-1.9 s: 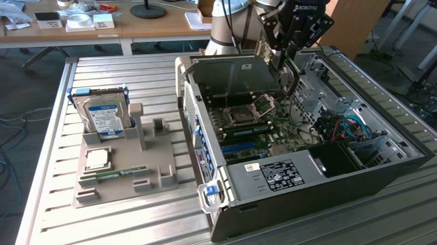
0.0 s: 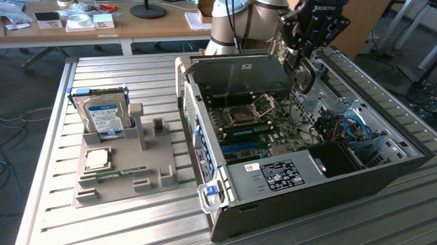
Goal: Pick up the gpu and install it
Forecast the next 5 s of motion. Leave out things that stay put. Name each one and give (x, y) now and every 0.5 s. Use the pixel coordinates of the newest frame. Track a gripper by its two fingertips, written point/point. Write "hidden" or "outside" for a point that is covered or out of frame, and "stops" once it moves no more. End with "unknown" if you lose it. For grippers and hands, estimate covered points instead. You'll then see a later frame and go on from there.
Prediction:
graphics card with black fan: (295, 66) (300, 65) (302, 65) (302, 65) (303, 65) (305, 64) (308, 64) (312, 62) (314, 62) stops
gripper: (301, 63)/(293, 64) (306, 63)/(299, 63) (308, 63)/(300, 63) (308, 63)/(300, 63) (308, 63)/(301, 63) (310, 63)/(302, 63) (313, 63)/(306, 63) (318, 62)/(311, 63) stops

